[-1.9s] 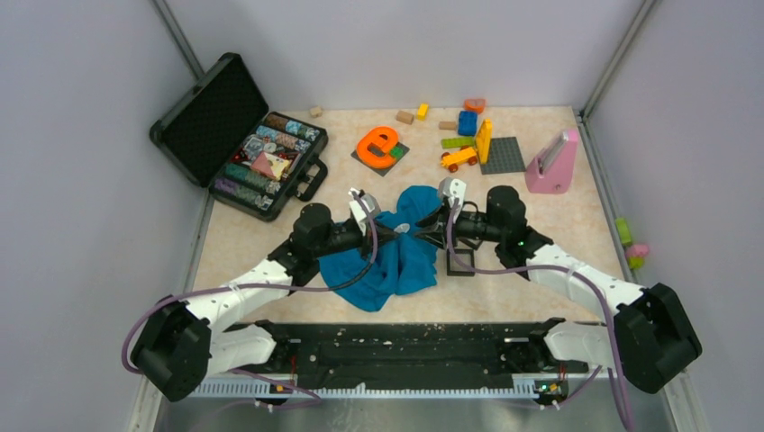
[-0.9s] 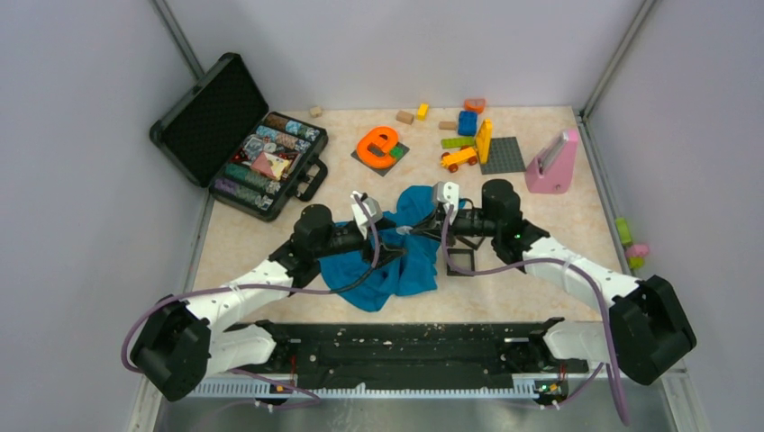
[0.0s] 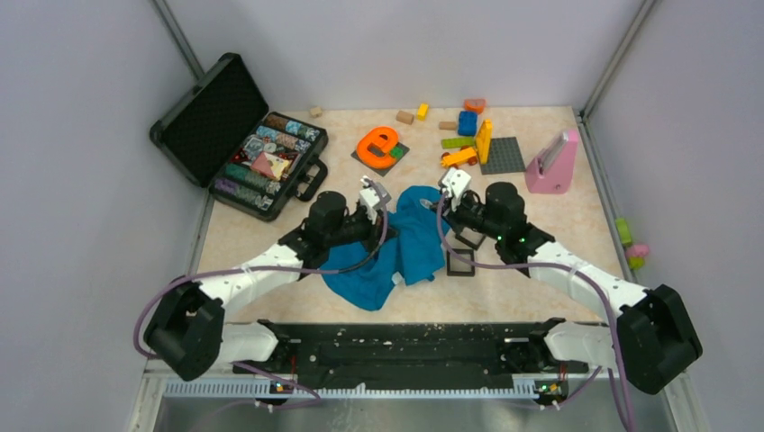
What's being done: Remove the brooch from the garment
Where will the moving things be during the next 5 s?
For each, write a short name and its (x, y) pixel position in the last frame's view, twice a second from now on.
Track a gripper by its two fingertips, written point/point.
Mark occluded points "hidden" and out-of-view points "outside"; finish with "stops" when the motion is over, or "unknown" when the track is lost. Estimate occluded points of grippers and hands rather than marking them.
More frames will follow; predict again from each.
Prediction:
blue garment: (388, 249) (383, 235) (342, 130) (352, 183) (348, 190) stops
small round brooch: (426, 204) hidden (476, 177) (447, 202) (420, 231) (414, 237) (408, 241) stops
robot's left gripper: (397, 231)/(397, 231) (360, 205)/(360, 205) (331, 71)/(331, 71) (336, 215)/(362, 217) (385, 217)/(391, 228) (401, 230)/(401, 243) (401, 237)/(402, 240) stops
robot's right gripper: (431, 205)/(431, 205) (463, 197)/(463, 197) (480, 183)/(480, 183) (453, 204)/(453, 204) (425, 232)/(425, 232) (420, 237)/(420, 237) (412, 240)/(412, 240) (409, 242)/(410, 241) (405, 254)/(408, 241) (400, 255)/(403, 243) (401, 243)/(402, 238)

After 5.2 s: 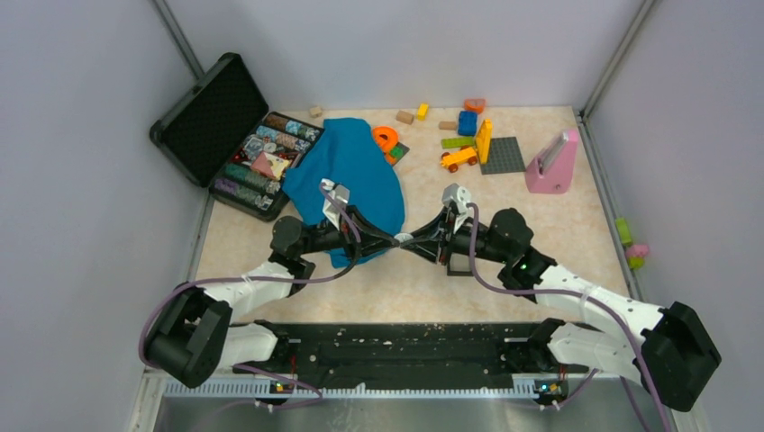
small round brooch: (402, 239) (401, 239) (401, 239) (401, 240) (400, 240) (400, 238) (398, 235) (398, 226) (398, 220) (400, 224) (408, 221)
robot's left gripper: (399, 241)/(399, 241) (398, 240)/(398, 240) (399, 243)/(399, 243) (399, 244)/(399, 244) (398, 242)/(398, 242) (397, 239)/(397, 239) (393, 237)/(393, 237) (392, 230)/(392, 230) (394, 223)/(394, 223) (397, 227)/(397, 227) (397, 216)/(402, 252)
robot's right gripper: (401, 243)/(402, 239) (401, 240)/(401, 239) (399, 244)/(401, 241) (400, 244)/(400, 244) (400, 242)/(401, 241) (402, 238)/(402, 237) (405, 238)/(415, 226) (411, 215)/(420, 224) (412, 218)/(416, 231) (406, 222)/(408, 227) (408, 223)/(408, 223)

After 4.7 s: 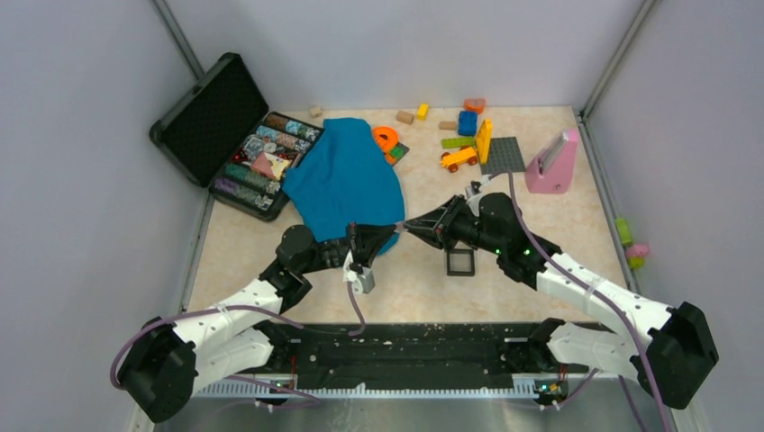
small round brooch: (400, 227) (413, 217) (410, 235) (398, 242) (393, 248) stops
robot's left gripper: (397, 230)/(397, 230) (394, 212)/(405, 252) (396, 219)/(408, 255) (393, 232)/(402, 271) (394, 233)/(402, 270) (396, 240)/(401, 267) (396, 244)/(399, 263) (395, 241)/(400, 266) (396, 245)/(399, 264) stops
robot's right gripper: (404, 224)/(405, 226) (418, 217)/(418, 217) (418, 232)/(418, 232) (403, 242)/(403, 242) (398, 247)/(398, 247) (395, 248)/(395, 248) (394, 251)/(394, 251) (394, 252)/(394, 252) (393, 252)/(395, 252) (414, 238)/(437, 237) (462, 255)/(494, 262)

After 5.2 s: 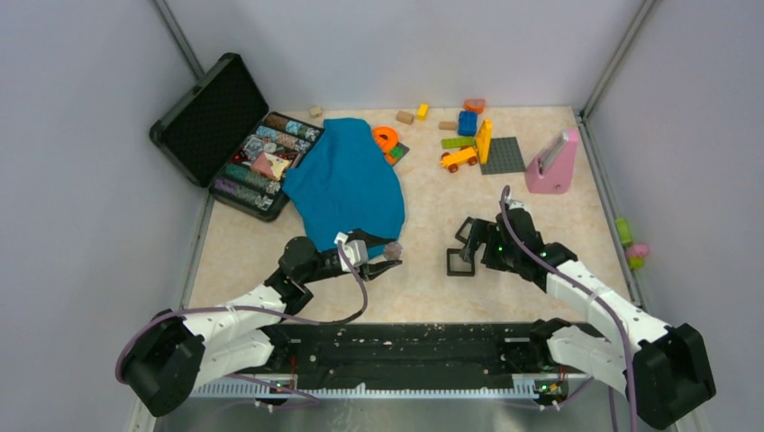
small black square box: (461, 261) (461, 261) (461, 261) (460, 261) (460, 261) (460, 261) (459, 262) (455, 262) (448, 260) (440, 270) (432, 267)
robot's right gripper: (462, 253)/(493, 260) (453, 256)/(482, 261) (449, 260)/(479, 265) (442, 256)/(473, 259) (442, 256)/(472, 257) (443, 259)/(473, 260) (442, 262)/(473, 263) (440, 263)/(466, 263) (433, 261)/(458, 261) (429, 269)/(449, 269) (422, 270)/(439, 269)

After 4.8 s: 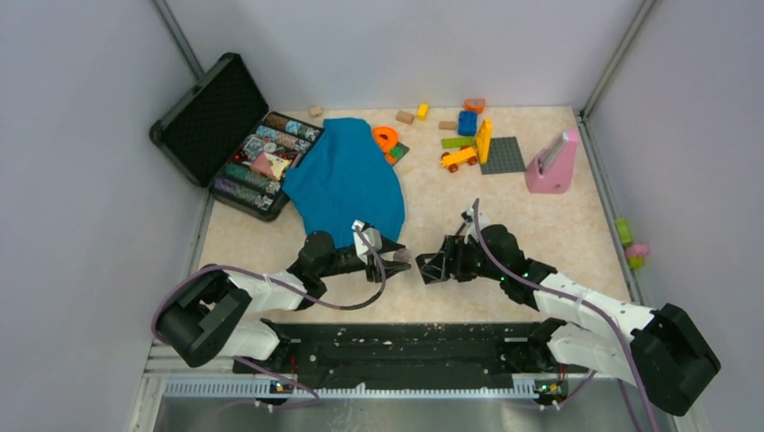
small black square box: (432, 267) (432, 266) (433, 268) (434, 269) (435, 268) (437, 260) (433, 264) (428, 266) (425, 267) (425, 270) (417, 275)
robot's right gripper: (423, 269)/(440, 267) (422, 268)/(438, 266) (422, 270)/(438, 269) (424, 268)/(440, 267) (428, 265)/(444, 265) (435, 256)/(452, 257) (429, 258)/(446, 259) (423, 259)/(438, 260) (421, 263)/(436, 265) (420, 265)/(434, 267) (415, 271)/(431, 272)

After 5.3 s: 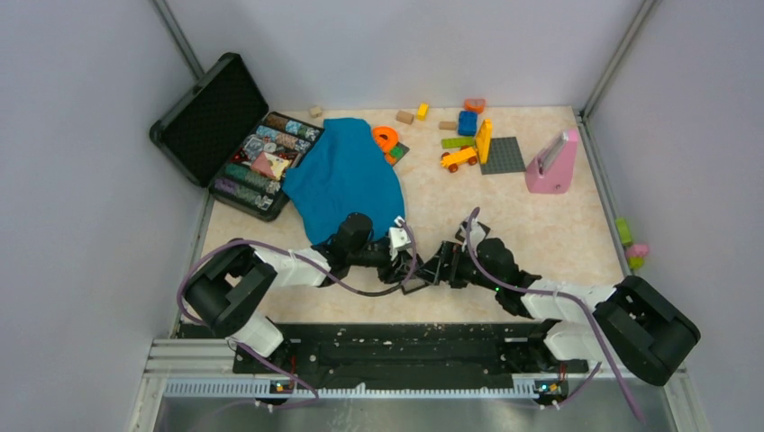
small black square box: (413, 278) (414, 277) (415, 275) (415, 274) (415, 275) (414, 276) (413, 277) (415, 276) (404, 280) (430, 273) (463, 264)
robot's left gripper: (414, 261)/(417, 275) (415, 261)/(418, 275) (414, 266)/(417, 280) (414, 266)/(417, 280) (412, 260)/(417, 286) (397, 237)/(410, 267) (355, 217)/(384, 232) (350, 217)/(379, 229) (334, 217)/(364, 219) (333, 220)/(363, 221) (343, 223)/(372, 225)
robot's right gripper: (413, 272)/(432, 274) (417, 273)/(437, 274) (425, 259)/(444, 261) (430, 258)/(450, 260) (431, 260)/(450, 262) (427, 266)/(435, 267) (423, 261)/(425, 261) (413, 273)/(417, 272) (387, 287)/(391, 285) (401, 277)/(404, 277) (429, 258)/(447, 256)

